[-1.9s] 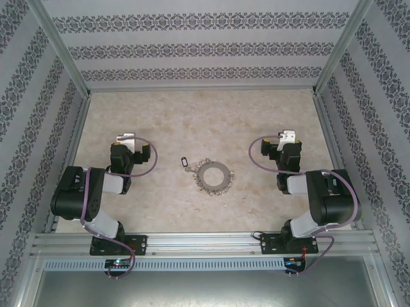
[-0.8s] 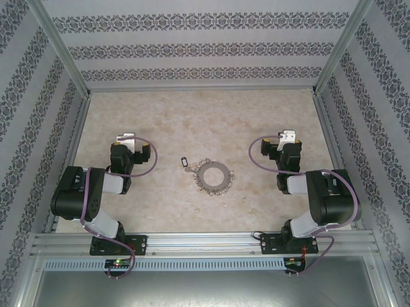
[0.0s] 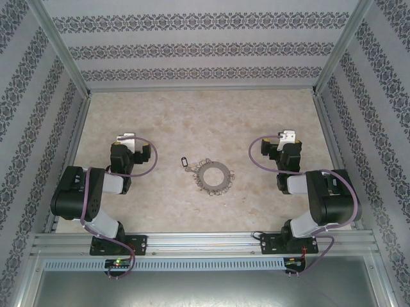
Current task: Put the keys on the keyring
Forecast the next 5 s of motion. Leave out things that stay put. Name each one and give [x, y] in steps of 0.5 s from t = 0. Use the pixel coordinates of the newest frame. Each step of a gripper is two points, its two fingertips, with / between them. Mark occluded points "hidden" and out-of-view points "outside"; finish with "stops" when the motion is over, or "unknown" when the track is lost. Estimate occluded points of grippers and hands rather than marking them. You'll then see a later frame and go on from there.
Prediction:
metal ring disc with keyrings: [213, 177] [213, 177] [213, 177] [213, 177] [213, 177] [213, 177] [213, 177] [213, 177] [214, 177] [213, 182] [208, 189]
robot's left gripper: [123, 143]/[145, 144] [119, 126]/[141, 124] [157, 143]/[175, 142] [168, 145]/[184, 145] [169, 143]/[184, 143] [169, 144]/[184, 143] [177, 157]/[190, 156] [190, 166]/[199, 167] [196, 167]/[203, 169] [197, 172]/[202, 175] [192, 180]/[198, 183]
robot's right gripper: [268, 139]/[290, 140] [274, 124]/[298, 128] [229, 153]/[250, 149] [218, 162]/[230, 151] [213, 163]/[221, 155] [212, 161]/[219, 155] [216, 165]/[225, 161] [216, 166]/[224, 163] [224, 162]/[236, 160] [231, 154]/[243, 153] [220, 165]/[231, 162]

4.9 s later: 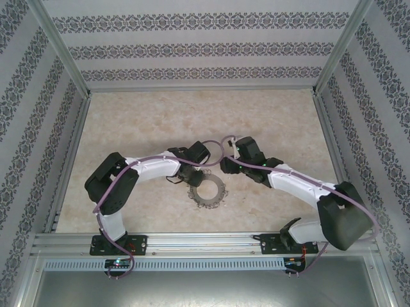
metal ring disc with keyrings: [208, 189] [208, 190] [208, 191] [208, 191] [208, 191] [208, 191] [208, 191] [208, 191] [208, 191] [207, 186] [201, 181]
robot's left gripper: [192, 178]/[197, 182] [190, 178]/[196, 180] [175, 174]/[181, 175] [172, 171]/[178, 172] [171, 171]/[177, 172] [171, 170]/[177, 171] [170, 169]/[176, 170] [169, 169]/[176, 169] [168, 167]/[175, 168] [170, 167]/[176, 167] [172, 156]/[179, 166]
robot's right gripper: [223, 162]/[235, 159] [211, 172]/[222, 169] [208, 172]/[217, 169] [208, 172]/[217, 170] [207, 171]/[217, 169] [206, 173]/[215, 171] [206, 173]/[215, 171] [206, 174]/[214, 172] [209, 173]/[211, 173] [210, 172]/[211, 171] [192, 170]/[192, 170]

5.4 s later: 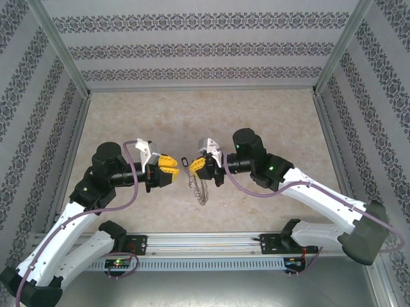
metal ring disc with keyrings: [197, 184] [193, 183] [191, 181] [192, 179] [191, 179] [191, 190] [192, 197] stops
robot's left gripper: [178, 164]/[180, 171] [183, 165]/[183, 171] [184, 165]/[185, 170] [186, 164]/[186, 169] [188, 165]/[188, 165] [190, 163]/[190, 164] [186, 155]/[187, 157] [164, 155]/[170, 157] [146, 160]/[152, 158] [138, 156]/[145, 154] [138, 157]/[144, 155]
robot's right gripper: [190, 170]/[190, 169] [190, 171]/[190, 170] [188, 167]/[188, 167] [187, 166]/[187, 165] [188, 164]/[188, 163] [193, 166]/[194, 157] [207, 160]/[213, 150] [198, 169]/[208, 161] [173, 181]/[180, 175] [177, 185]/[182, 179] [178, 186]/[182, 182]

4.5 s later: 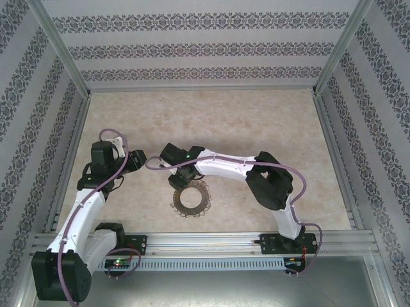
metal ring disc with keyrings: [191, 198] [191, 198] [191, 198] [192, 198] [189, 186] [186, 172] [190, 174] [194, 179] [191, 174] stops
robot's left gripper: [138, 156]/[145, 154] [138, 157]/[144, 155] [137, 157]/[144, 155] [136, 155]/[143, 153] [142, 150]/[148, 150] [163, 146]/[165, 151] [178, 158]/[178, 167] [183, 164]/[183, 172] [187, 162]/[187, 170] stops
robot's right gripper: [177, 185]/[182, 179] [178, 186]/[182, 182] [179, 186]/[182, 183] [181, 185]/[181, 184] [193, 181]/[193, 181] [191, 169]/[191, 169] [190, 163]/[190, 162] [192, 158]/[192, 157] [191, 161]/[191, 160] stops

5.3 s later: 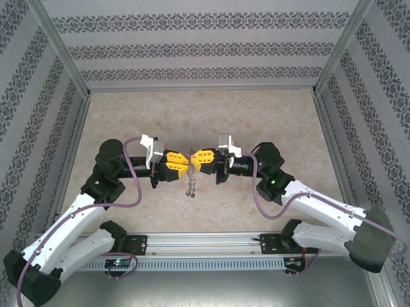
metal ring disc with keyrings: [191, 173] [196, 173] [198, 172] [197, 172] [195, 173] [194, 177] [194, 182] [193, 183] [194, 179] [196, 175] [197, 172]
robot's left gripper: [189, 163]/[189, 168] [189, 160]/[189, 167] [190, 158]/[191, 165] [191, 160]/[191, 161] [191, 161]/[191, 161] [190, 166]/[190, 167] [190, 171]/[190, 172] [190, 171]/[190, 172] [193, 167]/[194, 174] [193, 156]/[194, 163] [196, 155]/[196, 159]
robot's right gripper: [191, 160]/[191, 159] [191, 160]/[191, 159] [192, 158]/[192, 158] [192, 161]/[192, 161] [200, 166]/[202, 159] [198, 171]/[200, 164] [195, 172]/[196, 167] [194, 171]/[194, 171] [198, 166]/[199, 165] [199, 159]/[199, 158] [198, 159]/[198, 158]

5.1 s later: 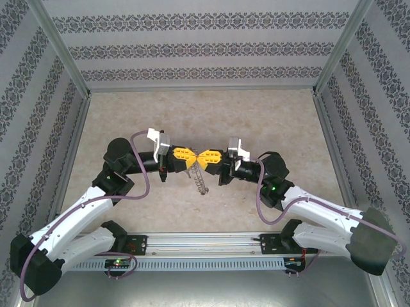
metal ring disc with keyrings: [197, 172] [194, 179] [191, 185] [192, 186] [192, 186] [191, 185] [191, 185] [191, 185] [196, 183] [194, 178] [193, 175]
robot's left gripper: [196, 157]/[196, 157] [190, 163]/[190, 163] [190, 173]/[190, 173] [190, 174]/[190, 175] [190, 174]/[190, 174] [190, 174]/[190, 174] [190, 173]/[190, 174] [190, 174]/[190, 174] [186, 165]/[187, 172] [189, 160]/[189, 168] [192, 159]/[192, 165]
robot's right gripper: [198, 158]/[198, 158] [199, 169]/[201, 160] [195, 173]/[197, 166] [191, 177]/[192, 170] [191, 177]/[192, 171] [191, 177]/[192, 171] [191, 179]/[192, 173] [191, 176]/[191, 175] [196, 170]/[196, 169] [196, 164]/[196, 164] [196, 163]/[196, 163]

